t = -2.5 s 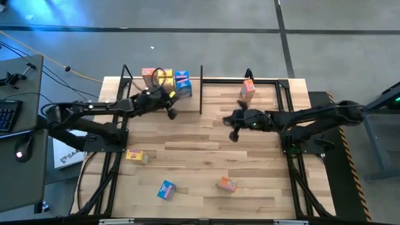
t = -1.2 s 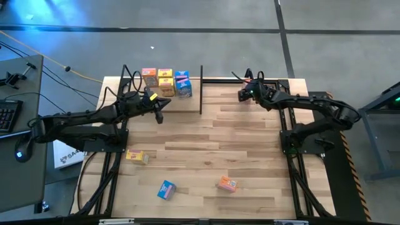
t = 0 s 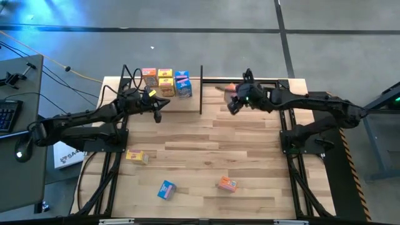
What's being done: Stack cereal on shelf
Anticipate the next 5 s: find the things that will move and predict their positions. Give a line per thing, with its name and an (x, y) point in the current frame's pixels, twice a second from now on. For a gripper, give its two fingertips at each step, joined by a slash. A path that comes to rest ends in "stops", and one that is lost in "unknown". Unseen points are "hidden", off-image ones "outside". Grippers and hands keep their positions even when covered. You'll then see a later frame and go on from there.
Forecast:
orange cereal box: (231, 93) (209, 120) (185, 127) (179, 124) stops
robot's left gripper: (170, 101)/(170, 101) (169, 102)/(169, 102) (168, 103)/(168, 103) (168, 104)/(168, 104) (169, 106)/(169, 106) (170, 107)/(170, 107) (176, 108)/(176, 108) (180, 112)/(180, 117) (184, 115)/(183, 127) (183, 114)/(181, 126) (180, 117)/(180, 125)
robot's right gripper: (231, 97)/(236, 93) (211, 125)/(214, 119) (186, 131)/(188, 125) (180, 127)/(182, 121) (181, 126)/(183, 119) (181, 126)/(183, 116) (196, 132)/(196, 126) (208, 127)/(208, 126) (210, 130)/(210, 129) stops

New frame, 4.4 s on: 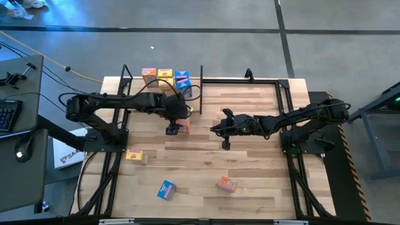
orange cereal box: (181, 124) (181, 124) (179, 122) (166, 109) (158, 102) (153, 100) (149, 96) (150, 89) stops
robot's left gripper: (183, 114)/(182, 126) (181, 117)/(180, 126) (177, 118)/(176, 124) (162, 106)/(162, 112) (154, 98)/(154, 103) (152, 96)/(153, 102) (145, 92)/(146, 98) (146, 86)/(148, 92) (144, 84)/(146, 89) (146, 84)/(148, 92) (144, 81)/(146, 91)

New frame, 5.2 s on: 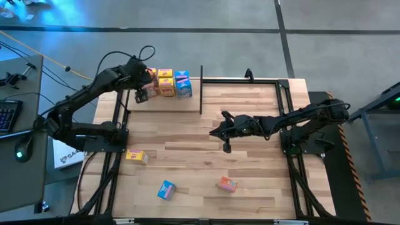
robot's left gripper: (143, 79)/(146, 89) (138, 98)/(140, 102) (140, 89)/(140, 90) (144, 88)/(144, 89) (152, 89)/(152, 89) (154, 111)/(155, 111) (141, 135)/(142, 144) (137, 145)/(138, 157) stops

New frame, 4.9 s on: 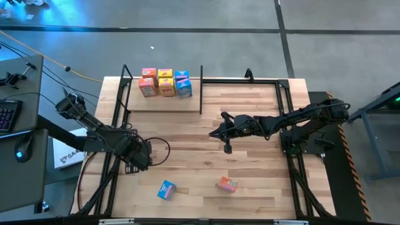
robot's left gripper: (135, 146)/(135, 158) (135, 147)/(135, 159) (136, 148)/(136, 157) (153, 129)/(153, 137) (163, 100)/(164, 107) (164, 93)/(165, 100) (164, 93)/(165, 102) (163, 85)/(165, 97) (169, 108)/(171, 110) (169, 104)/(169, 104) (167, 98)/(168, 98)

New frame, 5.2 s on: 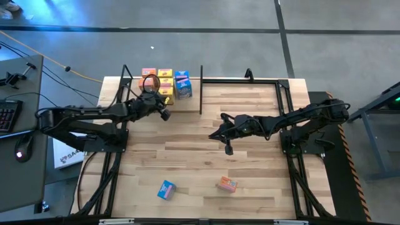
orange cereal box: (227, 184) (227, 184) (227, 184) (227, 184) (227, 184) (223, 185) (214, 180) (191, 156) (182, 145) (175, 136) (174, 135)
robot's left gripper: (168, 99)/(168, 99) (179, 114)/(179, 114) (180, 124)/(180, 125) (180, 126)/(180, 129) (180, 125)/(180, 130) (180, 124)/(181, 128) (175, 130)/(175, 132) (164, 134)/(164, 135) (162, 129)/(162, 134) stops
robot's right gripper: (209, 138)/(209, 137) (214, 147)/(214, 143) (226, 179)/(229, 166) (231, 190)/(234, 177) (230, 193)/(234, 180) (230, 190)/(232, 182) (218, 186)/(220, 179) (193, 155)/(194, 148) (184, 140)/(184, 133) (178, 139)/(178, 132) (176, 139)/(176, 129)

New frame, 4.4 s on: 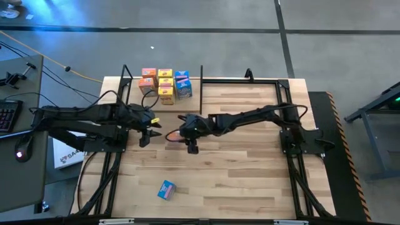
orange cereal box: (175, 136) (174, 135) (174, 135) (174, 135) (174, 135) (174, 136) (174, 136) (170, 133) (156, 115) (149, 100) (149, 94)
robot's left gripper: (161, 128)/(162, 134) (162, 129)/(162, 136) (164, 128)/(164, 134) (169, 128)/(169, 135) (174, 127)/(174, 138) (175, 125)/(174, 136) (173, 128)/(173, 139) (174, 131)/(172, 139) (155, 116)/(154, 122) (145, 100)/(146, 106) (145, 91)/(147, 98)
robot's right gripper: (179, 140)/(179, 134) (176, 140)/(176, 130) (188, 144)/(188, 134) (195, 149)/(195, 147) (202, 152)/(202, 152) stops

